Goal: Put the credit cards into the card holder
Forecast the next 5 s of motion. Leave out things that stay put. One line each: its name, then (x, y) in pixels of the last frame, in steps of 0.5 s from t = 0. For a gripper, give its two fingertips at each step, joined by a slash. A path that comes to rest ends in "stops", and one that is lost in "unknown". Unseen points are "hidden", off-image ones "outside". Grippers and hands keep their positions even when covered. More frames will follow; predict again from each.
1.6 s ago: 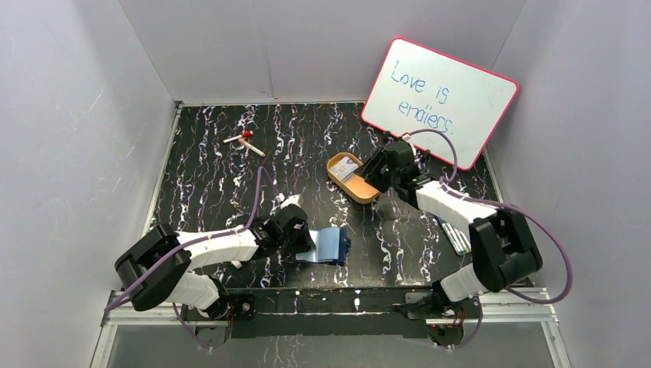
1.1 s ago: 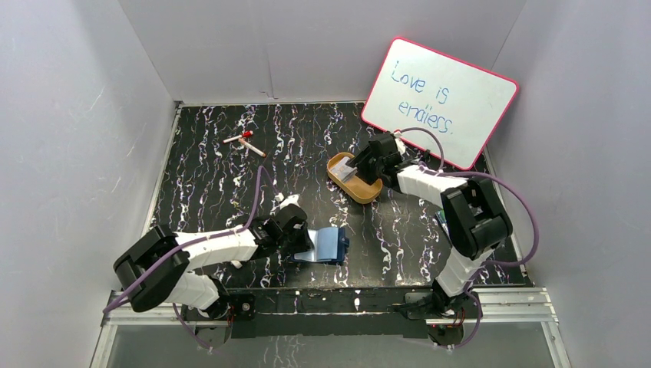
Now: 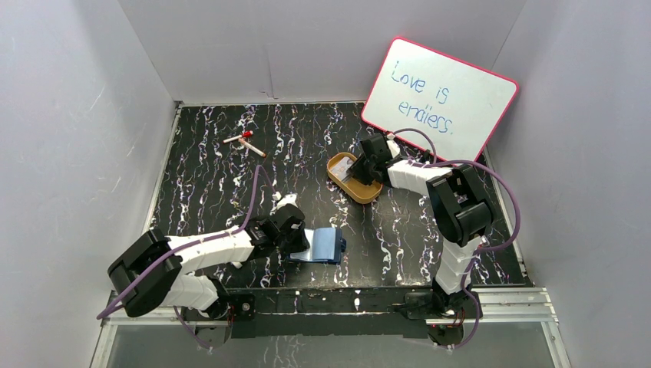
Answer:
silver credit card: (344, 169) (344, 169) (344, 169) (344, 169) (344, 169) (344, 169) (344, 169) (350, 176) (357, 183) stops

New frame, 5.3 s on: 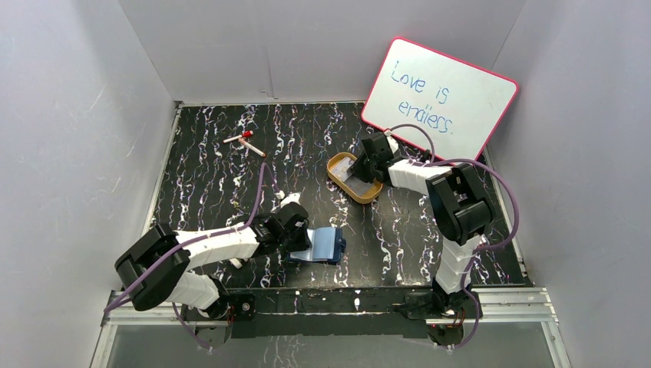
silver credit card: (344, 169) (344, 169) (345, 169) (346, 169) (349, 161) (331, 228) (325, 242) stops
robot's left gripper: (309, 244)/(310, 244) (309, 244)/(311, 244) (309, 244)/(311, 243) (310, 243)/(312, 242) (311, 241)/(312, 241) (309, 236)/(310, 236) (302, 238)/(304, 238) (282, 235)/(304, 232) (290, 239)/(302, 237) (301, 240)/(303, 240) (299, 243)/(301, 242)
robot's right gripper: (350, 170)/(354, 174) (353, 172)/(355, 174) (355, 170)/(355, 171) (354, 168)/(354, 168) (355, 158)/(355, 158) (335, 223)/(335, 223) (328, 239)/(328, 239) stops

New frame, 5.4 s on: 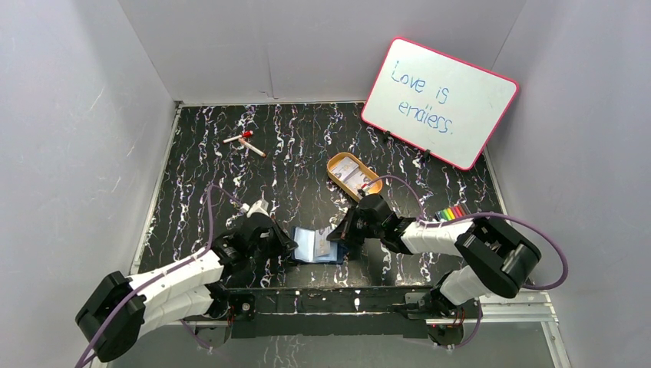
silver credit card: (322, 241) (318, 237) (316, 242) (314, 243) (309, 245) (306, 245) (309, 245) (310, 245) (307, 245) stops
robot's right gripper: (328, 237)/(328, 237) (323, 233)/(323, 233) (321, 237)/(321, 237) (317, 240)/(317, 240) (315, 242)/(315, 242) (311, 245)/(311, 245) (316, 243)/(316, 243) (318, 241)/(318, 241) (313, 242)/(313, 242) (309, 242)/(309, 242) (310, 243)/(315, 243)

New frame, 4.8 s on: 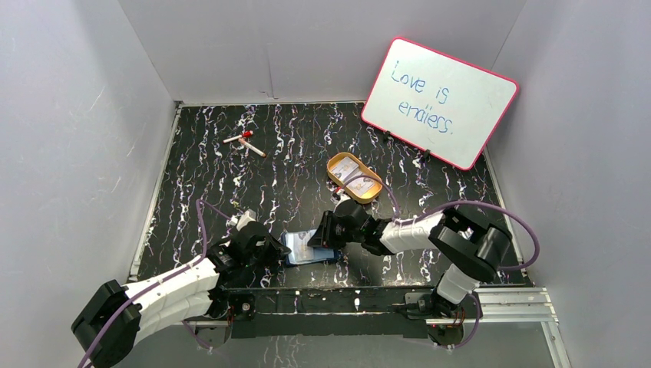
robot's left gripper: (287, 250)/(288, 249) (287, 250)/(288, 249) (287, 250)/(290, 248) (286, 251)/(289, 248) (286, 251)/(290, 248) (287, 251)/(291, 248) (288, 250)/(290, 248) (282, 245)/(287, 242) (298, 234)/(303, 231) (298, 243)/(303, 241) (300, 245)/(305, 242)
robot's right gripper: (309, 243)/(313, 243) (308, 243)/(314, 244) (303, 244)/(309, 245) (302, 246)/(308, 246) (299, 248)/(306, 248) (303, 249)/(308, 249) (302, 248)/(311, 248) (311, 238)/(321, 237) (320, 241)/(330, 240) (320, 243)/(329, 243) (315, 245)/(325, 245)

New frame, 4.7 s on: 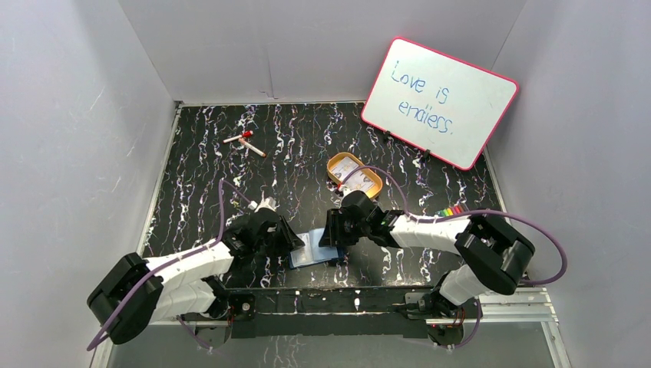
robot's right gripper: (319, 244)/(329, 243) (312, 245)/(321, 245) (307, 245)/(315, 245) (311, 236)/(320, 235) (318, 238)/(328, 238) (319, 240)/(330, 240) (318, 241)/(329, 241) (310, 243)/(319, 244) (307, 244)/(314, 244) (306, 245)/(314, 245) (310, 241)/(318, 241)

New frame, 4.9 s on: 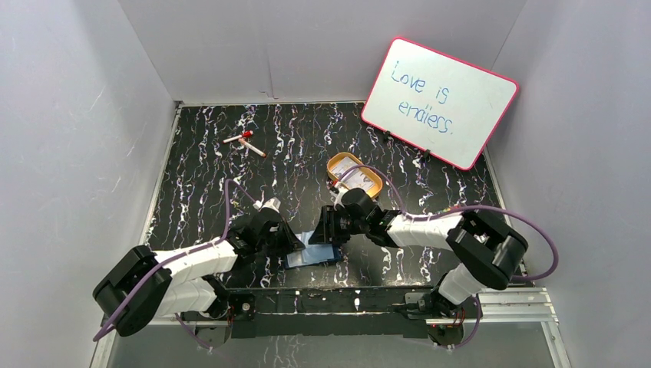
robot's left gripper: (303, 246)/(304, 245) (302, 245)/(303, 245) (296, 244)/(307, 240) (294, 229)/(308, 224) (297, 249)/(302, 248) (298, 246)/(302, 244) (298, 246)/(302, 244) (294, 247)/(301, 244) (281, 232)/(298, 226) (267, 244)/(284, 236) (266, 247)/(283, 238)
robot's right gripper: (309, 241)/(317, 241) (317, 244)/(321, 244) (319, 245)/(319, 244) (319, 244)/(319, 244) (320, 244)/(322, 244) (320, 233)/(325, 232) (317, 244)/(322, 243) (328, 238)/(334, 237) (355, 174)/(366, 177) (350, 165)/(361, 174) (345, 162)/(355, 171)

